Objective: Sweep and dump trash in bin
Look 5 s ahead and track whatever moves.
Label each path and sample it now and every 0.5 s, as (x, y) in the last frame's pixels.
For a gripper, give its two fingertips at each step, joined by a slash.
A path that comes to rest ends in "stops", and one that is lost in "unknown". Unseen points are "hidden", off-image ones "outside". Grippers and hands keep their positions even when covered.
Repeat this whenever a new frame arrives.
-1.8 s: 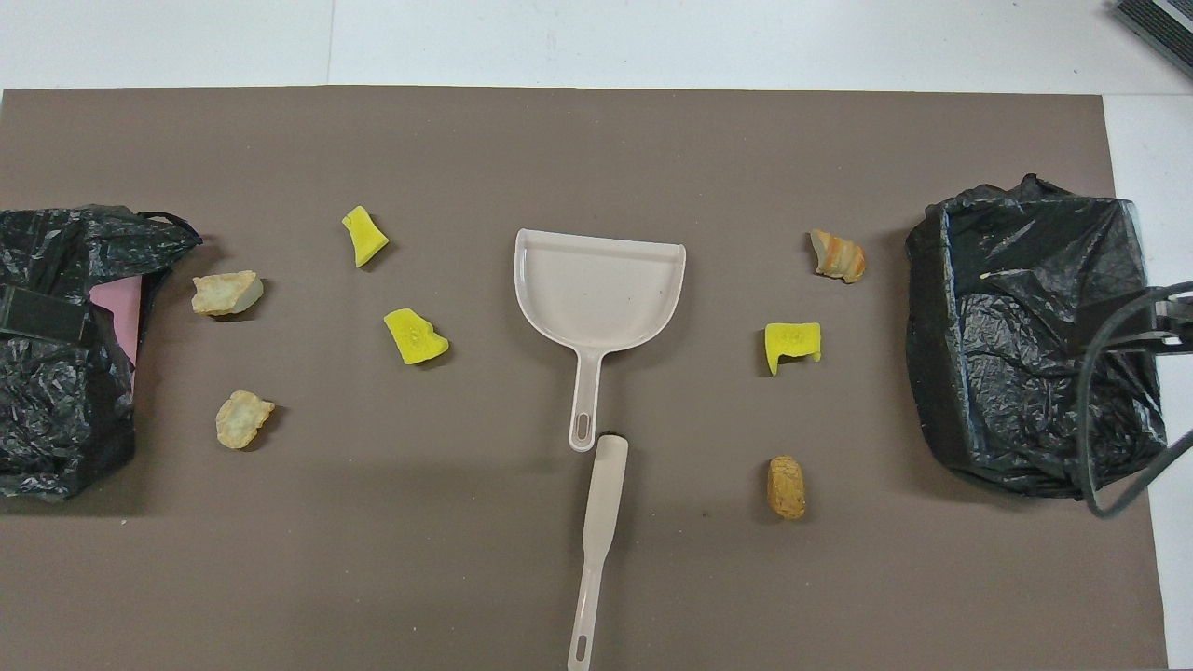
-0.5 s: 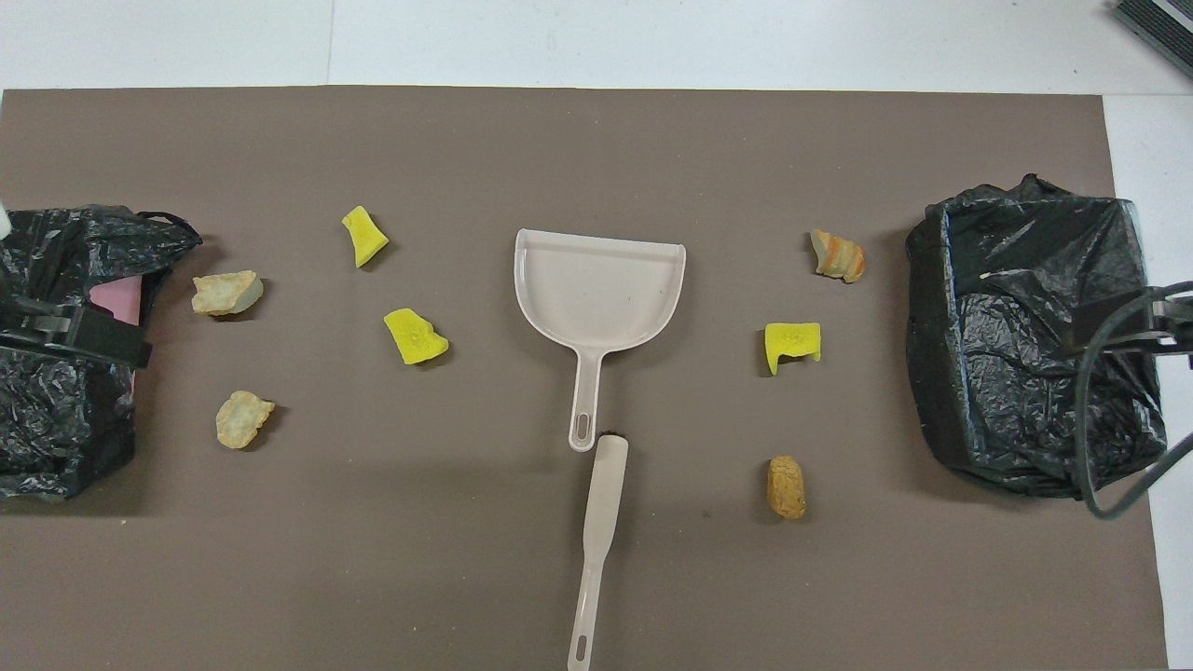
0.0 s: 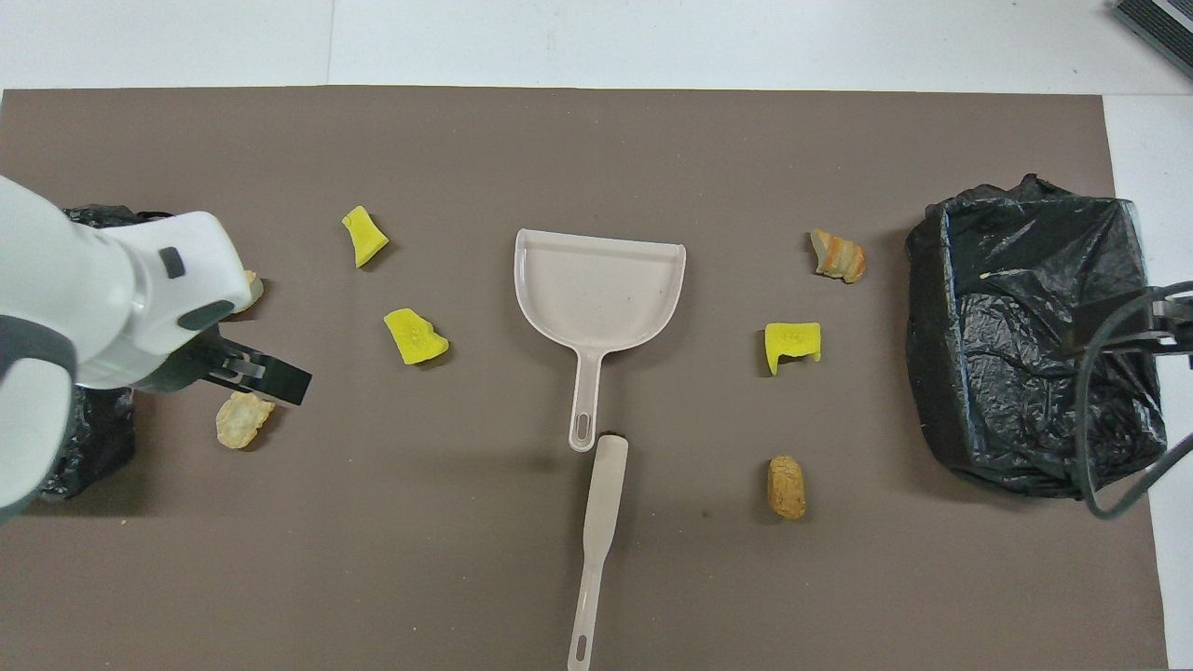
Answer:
beige dustpan: (598, 308) (598, 308) (598, 308) (598, 308) (598, 308) (598, 308) (598, 308) (598, 308) (598, 308) (601, 296) (604, 270)
beige hand brush: (598, 542) (598, 542) (598, 542) (598, 542) (604, 547) (573, 533) (478, 491) (376, 458) (298, 442) (220, 419) (185, 406)
wide yellow sponge piece: (416, 335) (416, 335) (416, 335) (416, 335) (416, 335) (416, 335) (415, 335) (398, 327) (373, 313) stops
robot's left gripper: (298, 388)/(210, 361) (432, 447)/(354, 415) (565, 533)/(491, 504) (633, 612)/(563, 584) (627, 608)/(573, 588) (584, 578)/(565, 573) (483, 541)/(463, 539) (377, 496)/(355, 495) (314, 495)/(291, 495) (230, 454)/(205, 459) (194, 455)/(171, 463)
robot's right gripper: (1191, 354)/(1074, 344) (1191, 354)/(1074, 344) (1191, 354)/(1074, 344) outside/(1087, 359) (1061, 310)/(954, 301) (803, 289)/(718, 274) (662, 328)/(586, 312) (623, 380)/(556, 367) (614, 391)/(561, 384) (603, 394)/(581, 391) (653, 361)/(629, 367)

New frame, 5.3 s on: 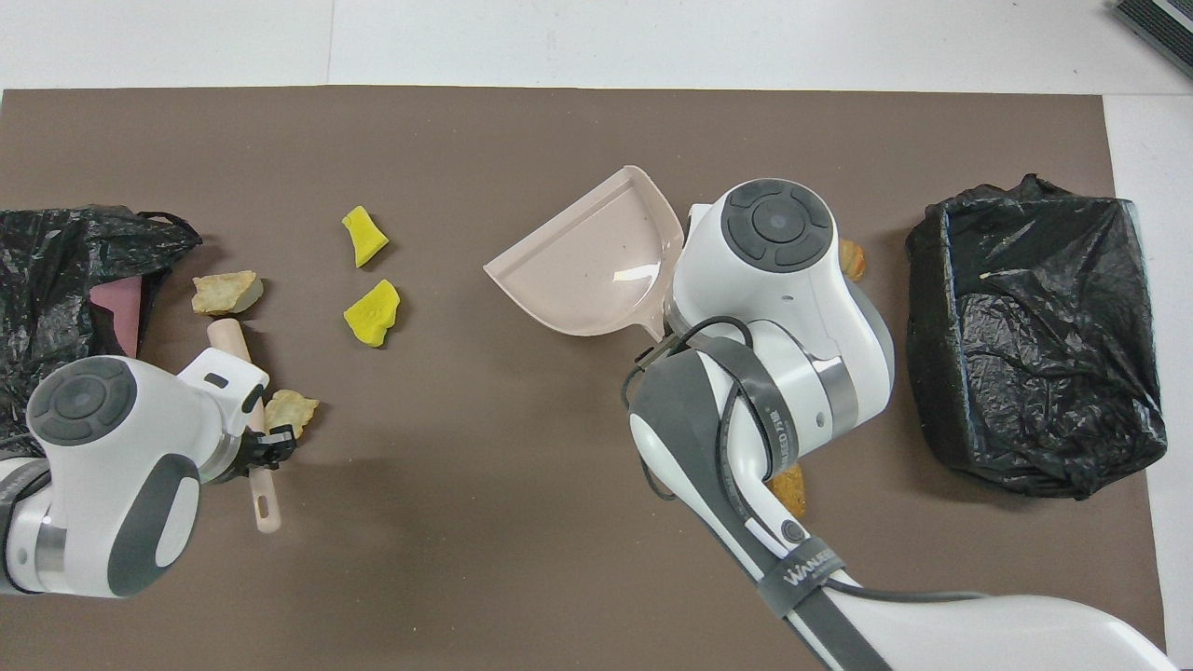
beige dustpan: (602, 267) (615, 303) (626, 345) (639, 371) stops
beige hand brush: (246, 419) (345, 403) (397, 386) (305, 334) (184, 321) (210, 322) (330, 344) (401, 367) (384, 343) (397, 369) (500, 402)
small yellow sponge piece: (365, 235) (365, 235) (365, 235) (365, 235) (365, 235) (365, 235) (378, 240) (464, 273) (468, 274) (487, 279) (568, 303)
wide yellow sponge piece: (373, 313) (411, 311) (470, 308) (470, 308) (470, 308) (470, 308) (470, 308) (488, 311) (488, 311) (505, 318) (577, 349)
pale angular bread chunk: (227, 293) (227, 293) (227, 293) (227, 293) (229, 293) (245, 298) (360, 323) (446, 356) (466, 354) (482, 361) (555, 392)
rounded bread chunk: (287, 414) (380, 408) (439, 409) (436, 404) (436, 404) (436, 404) (436, 404) (436, 404) (436, 404) (436, 404) hidden
robot's left gripper: (270, 458)/(250, 464) (381, 444)/(362, 446) (410, 434)/(391, 432) (312, 380)/(291, 381) (178, 372)/(158, 372) (208, 370)/(189, 368) (326, 391)/(308, 386) (399, 421)/(382, 413) (360, 388)/(342, 382) (381, 414)/(363, 408) (491, 451)/(475, 442)
robot's right gripper: (688, 343)/(669, 358) (723, 322)/(715, 344) (723, 327)/(723, 350) (738, 332)/(742, 355) (737, 349)/(738, 371) (735, 356)/(735, 379) (740, 360)/(739, 383) stops

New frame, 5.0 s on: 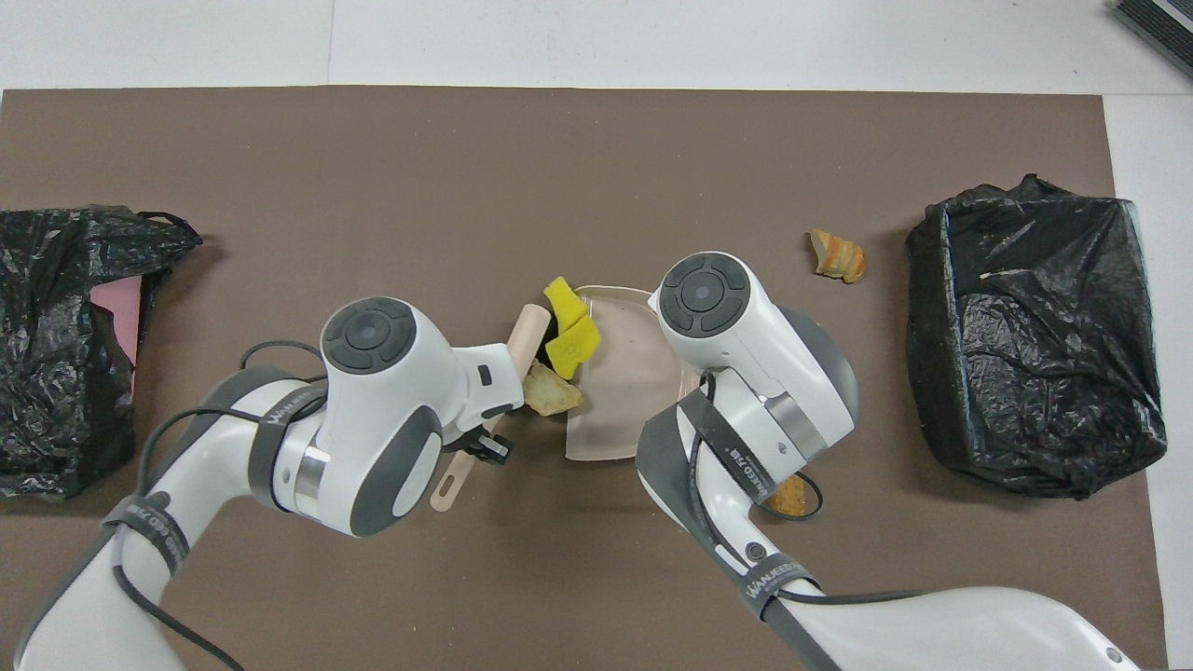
beige dustpan: (639, 375) (639, 375) (644, 374) (645, 373) (645, 373) (650, 370) (652, 369) (654, 365) (658, 362) (725, 301) (875, 242)
beige hand brush: (496, 401) (553, 417) (456, 414) (414, 441) (473, 451) (559, 455) (535, 420) (514, 469) (555, 545) stops
small yellow sponge piece: (565, 302) (609, 315) (608, 311) (610, 311) (610, 311) (615, 309) (617, 308) (621, 304) (624, 300) (700, 237) (858, 173)
wide yellow sponge piece: (572, 347) (643, 374) (646, 374) (647, 373) (647, 373) (658, 355) (664, 347) (665, 343) (669, 339) (739, 284) (891, 231)
pale angular bread chunk: (550, 390) (622, 423) (625, 422) (626, 421) (626, 421) (653, 409) (662, 401) (664, 397) (665, 392) (727, 339) (871, 291)
rounded bread chunk: hidden hidden hidden (459, 408) (507, 402) (589, 399) (612, 390) (611, 386) (613, 382) (674, 321) (813, 265)
robot's left gripper: (481, 447)/(465, 438) (541, 467)/(524, 459) (450, 456)/(429, 454) (383, 504)/(362, 509) (472, 500)/(453, 503) (597, 507)/(579, 506) (555, 466)/(536, 467) (535, 511)/(515, 515) (582, 600)/(562, 605) (581, 589)/(544, 597) (540, 469)/(470, 489)
robot's right gripper: (744, 361)/(744, 384) (744, 361)/(744, 384) (747, 360)/(747, 383) (748, 360)/(747, 383) (748, 360)/(747, 383) (752, 358)/(751, 381) (756, 357)/(755, 380) (757, 355)/(756, 377) (760, 351)/(759, 374) (835, 310)/(830, 332) (1010, 273)/(1000, 298)

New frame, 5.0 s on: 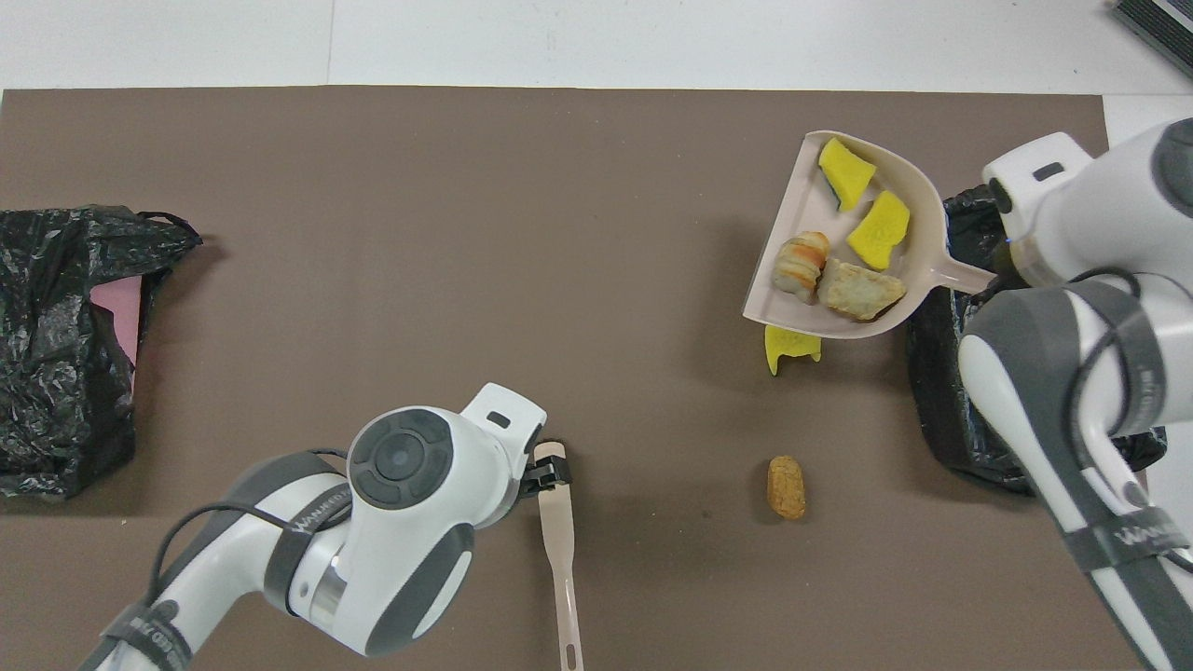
beige dustpan: (863, 240) (1031, 259) (1111, 299) (1133, 343) (1129, 355) (1124, 347) (1144, 331) (1158, 307) (1141, 282) (1059, 249) (948, 196)
small yellow sponge piece: (846, 172) (1013, 197) (1086, 245) (1091, 301) (1083, 318) (1065, 315) (1027, 337) (1020, 347) (1017, 345) (1008, 341) hidden
wide yellow sponge piece: (880, 229) (1046, 250) (1131, 281) (1149, 320) (1142, 328) (1121, 326) (1083, 339) (1060, 342) (1048, 337) hidden hidden
pale angular bread chunk: (859, 289) (1026, 313) (1117, 347) (1140, 389) (1124, 411) (1120, 401) (1078, 421) (1072, 421) (1072, 421) hidden hidden
rounded bread chunk: (802, 263) (962, 289) (1045, 329) (1061, 375) (1010, 393) (1003, 391) (998, 391) (997, 393) (997, 393) (997, 393) hidden
robot's left gripper: (548, 478)/(478, 499) (424, 376)/(352, 390) (286, 329)/(202, 331) (166, 337)/(67, 330) stops
robot's right gripper: (995, 273)/(985, 299) (1169, 293)/(1160, 319) outside outside outside outside outside outside outside outside (1109, 245)/(1089, 275)

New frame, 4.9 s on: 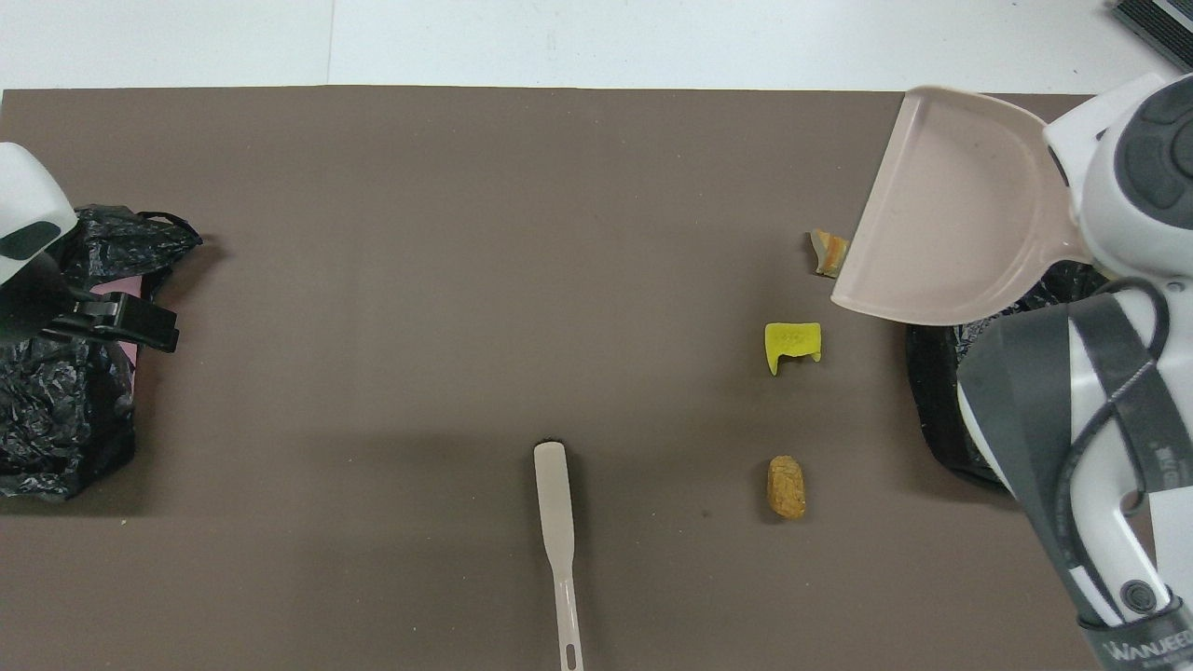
beige dustpan: (971, 213) (856, 150) (708, 166) (602, 210) (547, 249) (538, 263) (540, 270) stops
robot's left gripper: (165, 338)/(66, 330) (165, 338)/(66, 330) (165, 338)/(66, 330) (165, 338)/(66, 330) (165, 338)/(66, 330) (165, 338)/(66, 330) (171, 328)/(72, 320) (257, 303)/(168, 289) (419, 292)/(342, 282) (525, 327)/(452, 321) (567, 345)/(496, 343)
robot's right gripper: (1146, 240)/(1130, 272) (948, 240)/(920, 259) (756, 257)/(728, 261) (611, 311)/(586, 312) (558, 342)/(535, 343) (552, 351)/(528, 351) (554, 352)/(529, 352) (573, 359)/(509, 359) (602, 495)/(517, 506) (615, 593)/(538, 608) (603, 603)/(533, 617)

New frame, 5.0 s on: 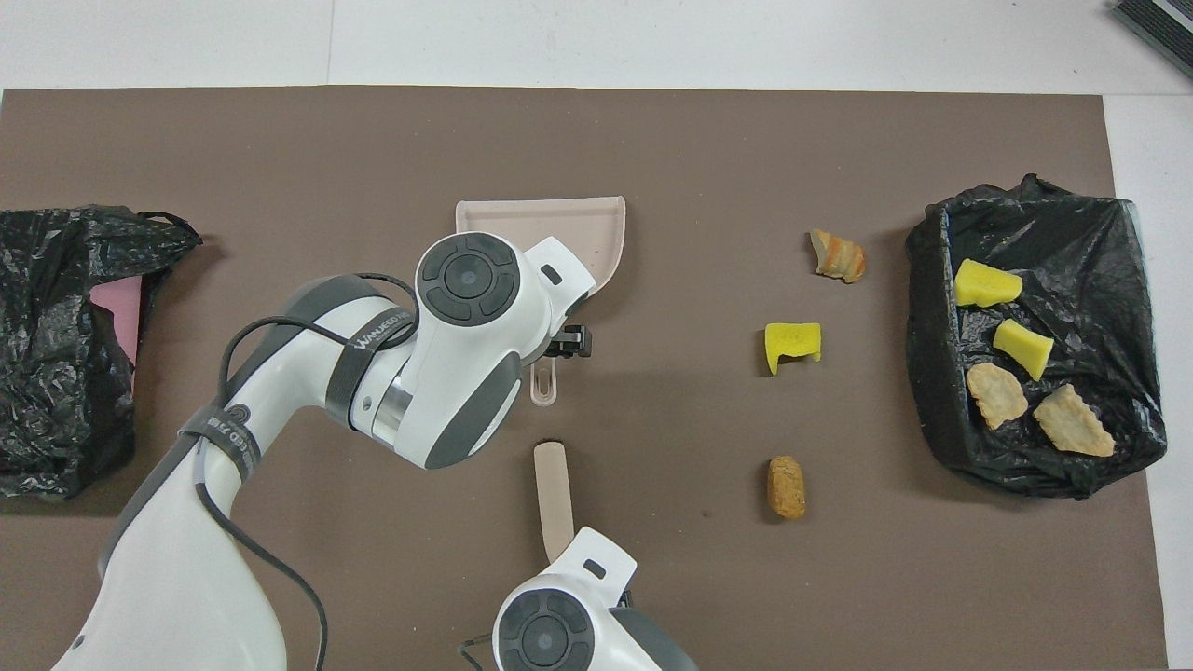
beige dustpan: (541, 272) (541, 272) (544, 270) (536, 261) (510, 253) (488, 259) (489, 279) (496, 313) (522, 374) (539, 408) (546, 406)
beige hand brush: (557, 548) (557, 548) (555, 559) (670, 546) (785, 546) (813, 554) (781, 520) (730, 454) (686, 432) (643, 447) (622, 437)
notched yellow sponge piece: (792, 343) (792, 343) (792, 343) (792, 343) (792, 343) (792, 343) (792, 342) (790, 337) (770, 328) stops
brown oval nugget: (787, 486) (787, 486) (787, 486) (787, 486) (787, 486) (787, 486) (767, 472) (700, 436) (666, 416) (624, 422) (567, 407)
robot's left gripper: (565, 346)/(495, 343) (570, 345)/(511, 343) (552, 345)/(529, 344) (545, 339)/(522, 338) (490, 333)/(467, 327) (435, 341)/(414, 328) (407, 338)/(393, 319) (395, 339)/(389, 316) (428, 392)/(426, 368) (444, 426)/(444, 402) (458, 428)/(456, 405)
robot's right gripper: (603, 603)/(533, 618) (590, 605)/(546, 614) (574, 617)/(554, 620) (664, 620)/(641, 620) (783, 612)/(761, 604) (813, 619)/(793, 609) (775, 581)/(756, 572) (720, 502)/(702, 495) (689, 481)/(670, 475) (643, 504)/(625, 500) (639, 494)/(619, 496)

